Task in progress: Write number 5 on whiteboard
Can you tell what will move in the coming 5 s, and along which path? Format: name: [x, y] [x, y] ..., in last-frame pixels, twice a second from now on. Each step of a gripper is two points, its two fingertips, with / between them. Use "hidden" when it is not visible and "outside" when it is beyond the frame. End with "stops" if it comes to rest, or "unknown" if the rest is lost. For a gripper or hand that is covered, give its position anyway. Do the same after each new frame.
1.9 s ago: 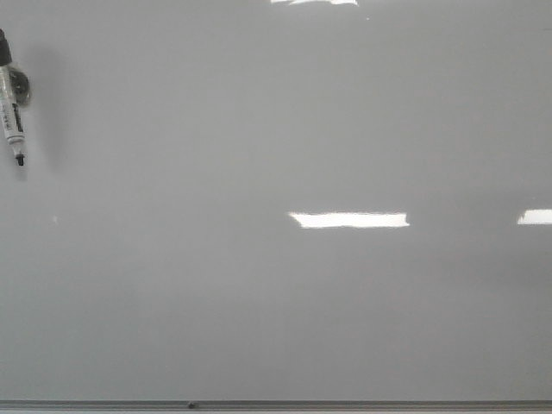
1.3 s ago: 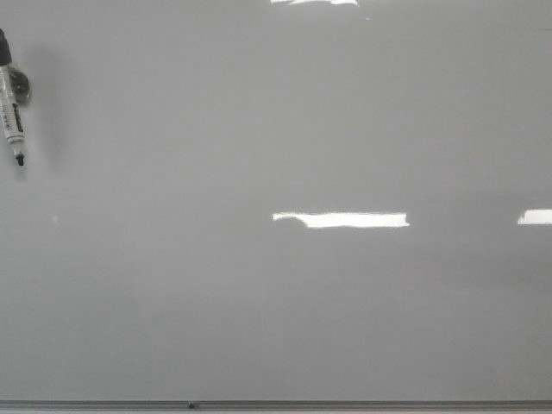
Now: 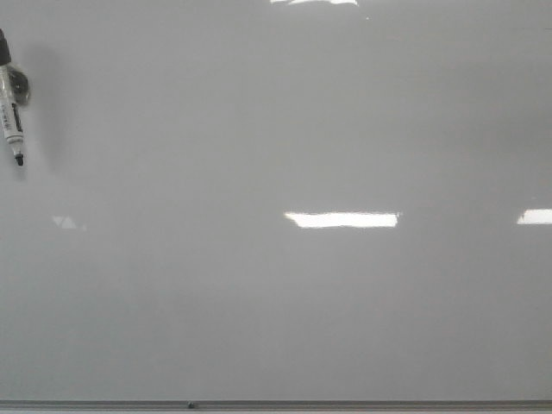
whiteboard marker with taped magnet: [10, 95] [10, 95] [10, 95] [10, 95] [10, 95] [10, 95] [11, 95] [8, 71] [4, 33] [50, 33] [132, 64]
left gripper: outside outside outside outside [9, 66]/[0, 67] [32, 93]/[4, 92] [40, 118]/[7, 117] outside outside outside [115, 108]/[103, 89]

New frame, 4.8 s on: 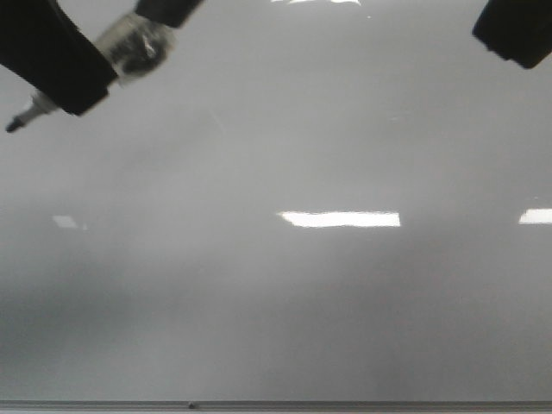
whiteboard marker with taped magnet: [109, 56] [172, 78] [235, 99] [305, 105] [421, 51] [446, 35] [404, 42] [367, 76] [362, 131] [368, 125] [368, 87]
left gripper: [93, 102]/[81, 83] [154, 120]/[143, 101] [215, 138]/[205, 119] [264, 152]/[254, 133] outside outside outside outside outside outside outside
right gripper: [516, 59]/[485, 36] [460, 70]/[431, 47] [405, 82]/[377, 57] [376, 80]/[352, 56] [479, 33]/[462, 18] [494, 27]/[482, 12] [442, 40]/[433, 24] [399, 84]/[392, 66] [398, 148]/[389, 130] [409, 145]/[398, 127] [407, 108]/[397, 90]

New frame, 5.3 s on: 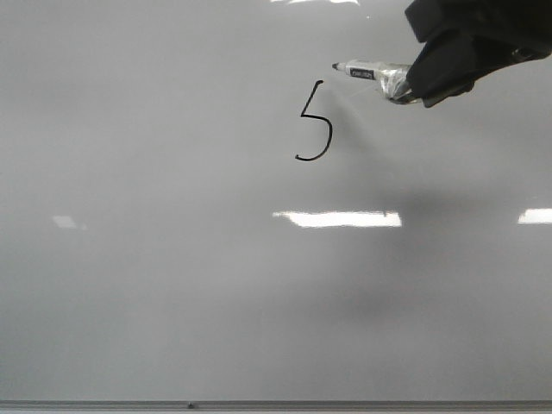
whiteboard marker with taped magnet: [385, 76] [368, 96] [387, 92] [435, 96] [494, 153] [494, 154] [491, 151] [485, 146] [287, 146] hidden hidden
left gripper: outside outside outside outside outside [375, 133]/[398, 93] [406, 192]/[425, 158] [412, 205]/[433, 174] [222, 176]/[240, 157] outside outside
right gripper: [423, 98]/[413, 80] [401, 123]/[393, 105] [420, 127]/[410, 107] [502, 122]/[490, 86] outside outside [550, 160]/[550, 122] [550, 150]/[544, 114] outside outside outside

